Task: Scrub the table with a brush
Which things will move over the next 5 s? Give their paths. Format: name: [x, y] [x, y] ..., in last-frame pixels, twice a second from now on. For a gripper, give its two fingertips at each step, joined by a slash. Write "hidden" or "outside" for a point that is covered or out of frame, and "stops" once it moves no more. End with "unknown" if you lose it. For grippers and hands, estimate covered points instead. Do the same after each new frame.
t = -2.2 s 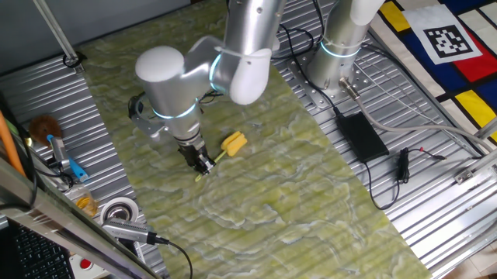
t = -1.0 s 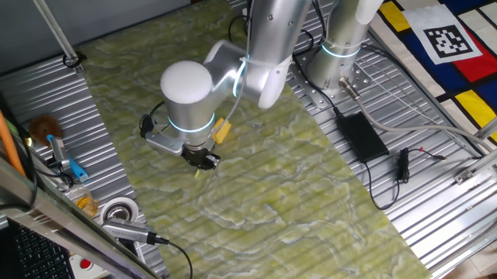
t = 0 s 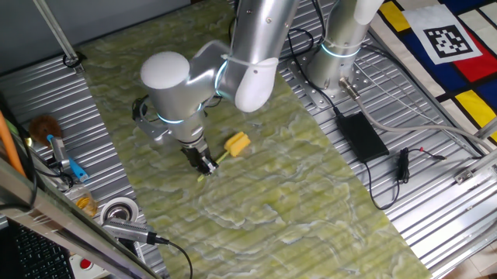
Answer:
yellow sponge brush with green handle: [226, 155] [233, 164] [234, 166] [234, 165] [228, 158] [220, 146] [219, 144] [225, 153] [231, 161] [232, 165] [226, 155]
gripper: [207, 176]/[206, 175] [211, 182]/[210, 181] [213, 185]/[212, 184] [212, 182]/[211, 182] [208, 177]/[207, 176] [203, 167]/[202, 167] [203, 167]/[202, 166] [207, 175]/[206, 175] [213, 184]/[212, 183] [212, 184]/[212, 183] [206, 174]/[206, 174]

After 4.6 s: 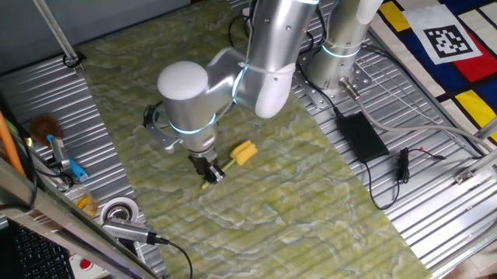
yellow sponge brush with green handle: [231, 164] [224, 153] [228, 157] [233, 164] [236, 166] [231, 160] [224, 149] [217, 139] [212, 143] [207, 146] [203, 148]
gripper: [211, 183]/[210, 182] [206, 173]/[205, 172] [207, 176]/[207, 175] [214, 185]/[213, 185] [215, 186]/[215, 185] [211, 178]/[210, 177] [206, 170]/[205, 169] [202, 161]/[201, 161] [196, 162]/[195, 162] [191, 174]/[190, 174] [192, 175]/[191, 175]

